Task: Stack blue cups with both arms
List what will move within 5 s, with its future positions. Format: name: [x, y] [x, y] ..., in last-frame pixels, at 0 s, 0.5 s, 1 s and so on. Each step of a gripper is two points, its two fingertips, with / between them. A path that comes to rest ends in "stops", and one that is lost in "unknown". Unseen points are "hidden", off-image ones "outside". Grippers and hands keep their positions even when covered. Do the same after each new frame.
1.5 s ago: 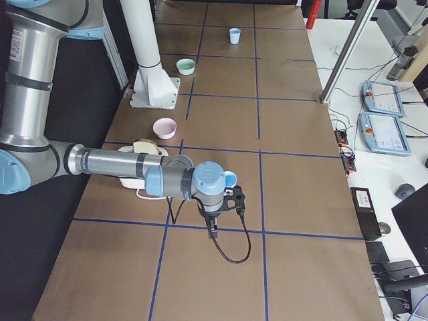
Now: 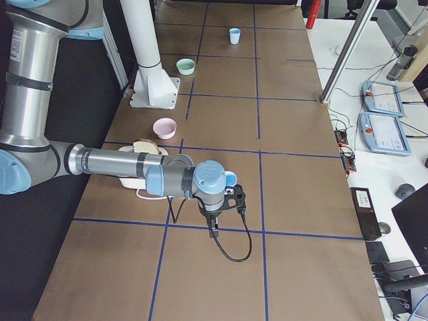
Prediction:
light blue cup: [235, 36] [235, 36] [235, 36] [235, 36] [235, 36] [235, 36] [235, 36] [234, 37] [236, 50] [238, 66] [240, 82]
robot's left gripper: outside outside/[241, 2] [240, 13]/[240, 18] [237, 23]/[237, 29] [236, 26]/[236, 32] [236, 30]/[236, 36] [236, 34]/[236, 37] [236, 36]/[236, 36] [242, 37]/[242, 37] [242, 57]/[242, 57] [241, 80]/[241, 81]

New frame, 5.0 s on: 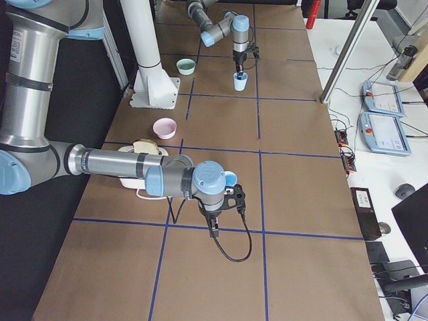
robot's left gripper: [241, 80]/[241, 80] [238, 90]/[238, 91] [241, 88]/[241, 89] [241, 86]/[241, 89] [241, 67]/[241, 75] [246, 38]/[243, 45] [249, 7]/[246, 12] outside outside stops
robot's right gripper: [210, 207]/[213, 231] [210, 207]/[213, 230] [210, 206]/[213, 230] [210, 207]/[213, 230] [212, 205]/[216, 229] [218, 199]/[223, 223] [230, 187]/[233, 210] [241, 169]/[243, 190] [244, 158]/[244, 176] [235, 170]/[236, 189] [229, 178]/[230, 196]

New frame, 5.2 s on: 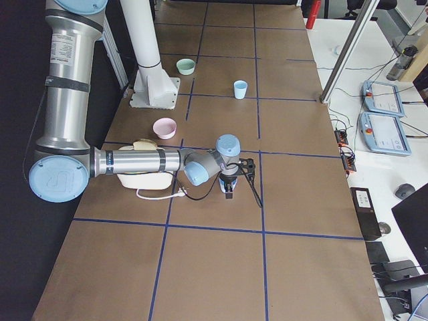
light blue cup: [227, 182] [228, 183] [235, 152] [243, 118] [246, 93] [242, 84] [240, 80] [240, 84] stops
robot's right gripper: [228, 180]/[229, 197] [228, 187]/[229, 192] [231, 176]/[231, 176] [246, 125]/[246, 126] [244, 91]/[244, 92] [238, 83]/[238, 83] [238, 83]/[237, 84] [238, 84]/[238, 85] [241, 79]/[238, 87] [253, 87]/[251, 99] [265, 125]/[268, 141]

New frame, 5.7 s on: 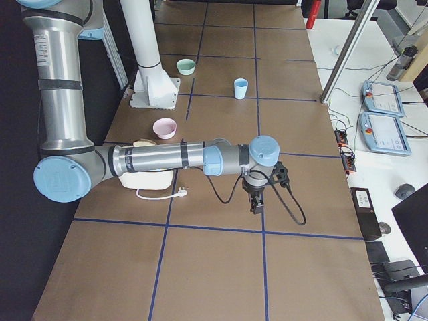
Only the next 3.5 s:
robot's right gripper: [245, 189]/[252, 210] [222, 208]/[226, 232] stops

